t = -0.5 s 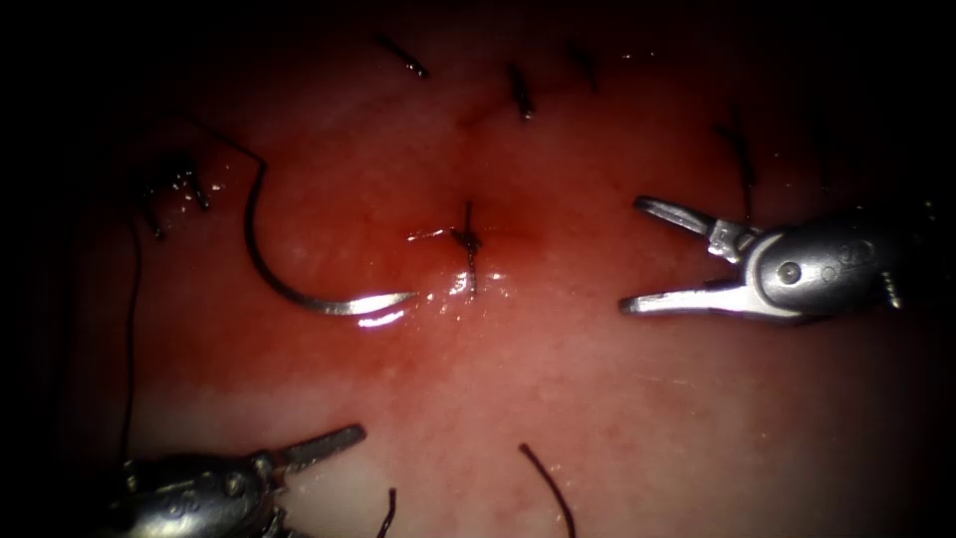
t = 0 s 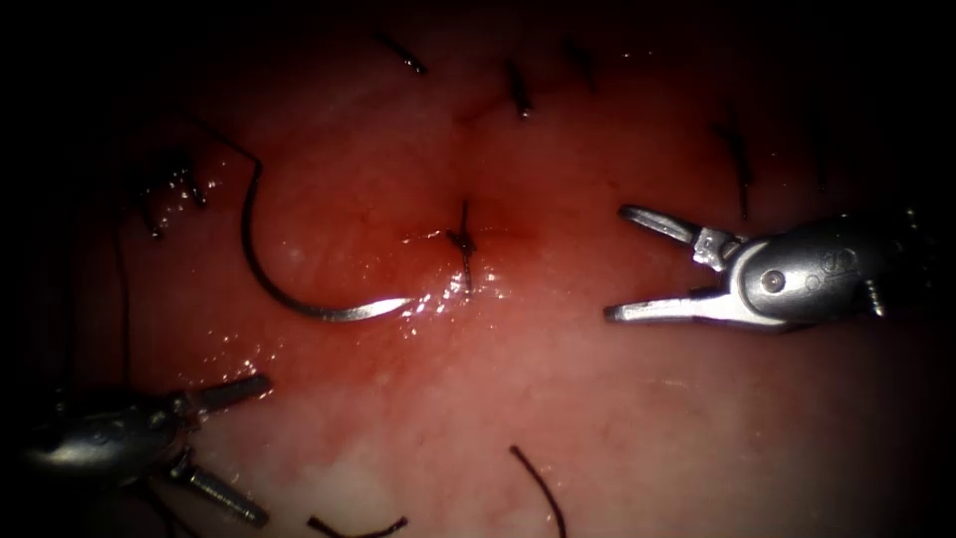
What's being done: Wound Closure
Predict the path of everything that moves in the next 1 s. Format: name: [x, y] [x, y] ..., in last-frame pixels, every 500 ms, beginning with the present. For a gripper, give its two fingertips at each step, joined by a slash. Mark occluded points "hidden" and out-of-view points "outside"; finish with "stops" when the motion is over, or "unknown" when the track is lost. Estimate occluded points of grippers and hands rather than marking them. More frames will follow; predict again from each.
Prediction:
left gripper: [267, 383]/[264, 520] [206, 291]/[211, 389] [200, 238]/[202, 290]
right gripper: [621, 211]/[606, 314] [614, 199]/[600, 307] [602, 184]/[590, 297]

